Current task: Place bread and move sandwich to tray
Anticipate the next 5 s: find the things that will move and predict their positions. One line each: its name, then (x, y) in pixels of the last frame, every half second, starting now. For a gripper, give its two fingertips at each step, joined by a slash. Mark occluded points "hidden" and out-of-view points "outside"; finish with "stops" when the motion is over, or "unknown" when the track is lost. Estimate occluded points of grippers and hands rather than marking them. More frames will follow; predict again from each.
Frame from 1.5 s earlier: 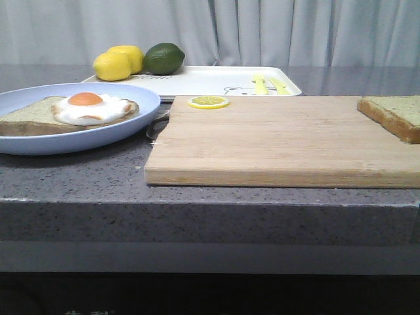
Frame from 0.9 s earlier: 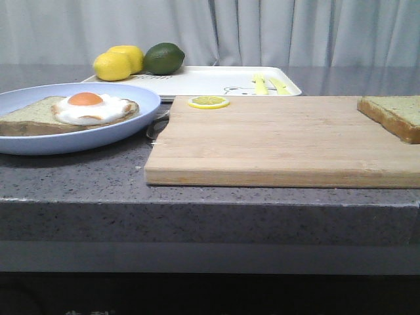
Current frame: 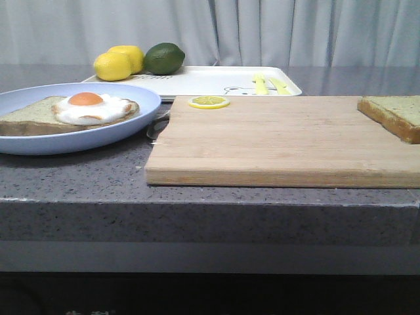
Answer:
plain bread slice: (398, 116) (398, 116) (398, 116) (398, 116) (398, 116) (398, 116) (398, 116) (398, 116) (398, 116) (399, 91) (243, 19)

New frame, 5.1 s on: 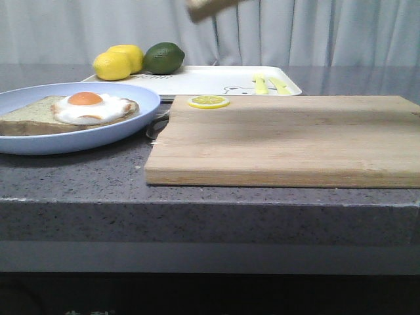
plain bread slice: (211, 5) (155, 25) (99, 45) (54, 63) (55, 73) (57, 82) (58, 90) stops
robot's right gripper: outside outside outside (123, 43)/(126, 50) (131, 46)/(134, 53) (135, 49)/(138, 56) (130, 62)/(136, 77) (129, 45)/(153, 85) outside outside outside

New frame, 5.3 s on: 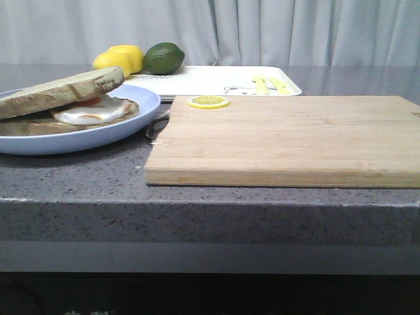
plain bread slice: (58, 93) (58, 93) (58, 93) (58, 93) (60, 92) (102, 65) (144, 38) (171, 27) (173, 44) (175, 60) (175, 60)
light blue plate: (70, 119) (70, 119) (70, 119) (70, 119) (72, 119) (111, 90) (150, 60) (175, 47) (176, 63) (178, 79) (178, 79)
bread slice with fried egg: (69, 116) (69, 116) (69, 116) (69, 116) (71, 116) (112, 89) (154, 62) (180, 50) (182, 62) (183, 74) (183, 74)
robot's left gripper: outside outside outside outside/(12, 131) (3, 132)/(7, 131) (15, 63)/(17, 62) (89, 28)/(91, 26) (133, 65)/(135, 64) (134, 83)/(137, 81) (129, 80)/(146, 64) outside

